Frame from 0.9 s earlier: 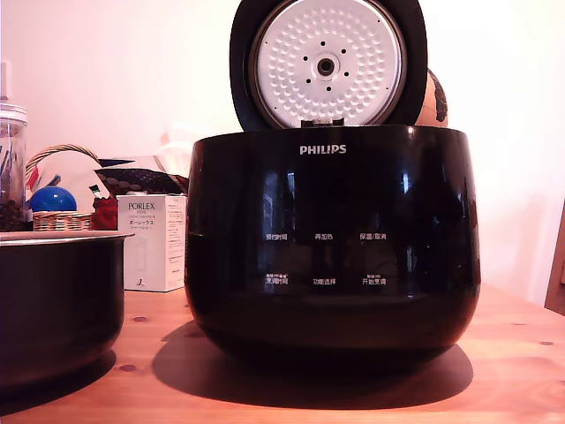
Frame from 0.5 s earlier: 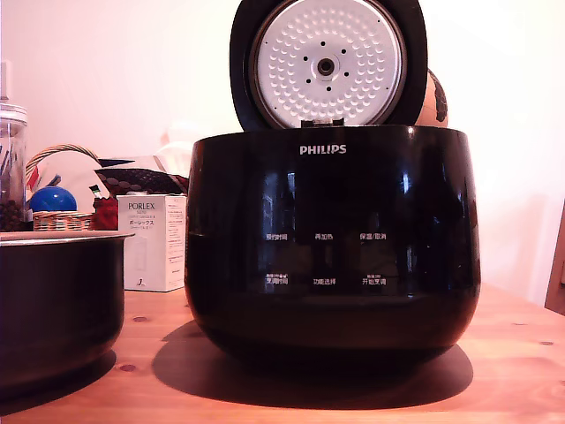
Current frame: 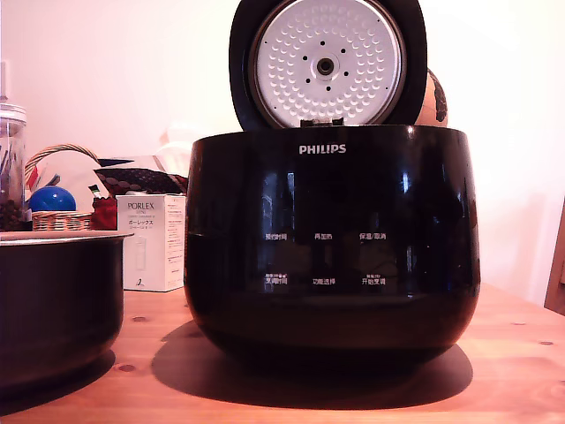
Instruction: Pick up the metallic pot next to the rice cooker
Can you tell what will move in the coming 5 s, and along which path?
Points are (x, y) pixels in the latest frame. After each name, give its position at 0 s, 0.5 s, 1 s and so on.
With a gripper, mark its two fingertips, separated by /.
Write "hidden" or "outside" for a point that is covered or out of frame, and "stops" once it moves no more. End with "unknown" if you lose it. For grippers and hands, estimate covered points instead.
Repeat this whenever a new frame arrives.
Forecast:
dark metallic pot: (44, 307) (44, 307) (44, 307) (44, 307) (44, 307) (44, 307) (44, 307) (44, 307) (44, 306) (43, 299) (45, 249)
black robot gripper: outside outside outside (40, 67)/(52, 66) (49, 121)/(58, 121) (10, 212)/(26, 209) (26, 262)/(39, 256) (32, 298)/(46, 286) (34, 301)/(45, 291) (31, 289)/(41, 282) (33, 232)/(43, 226)

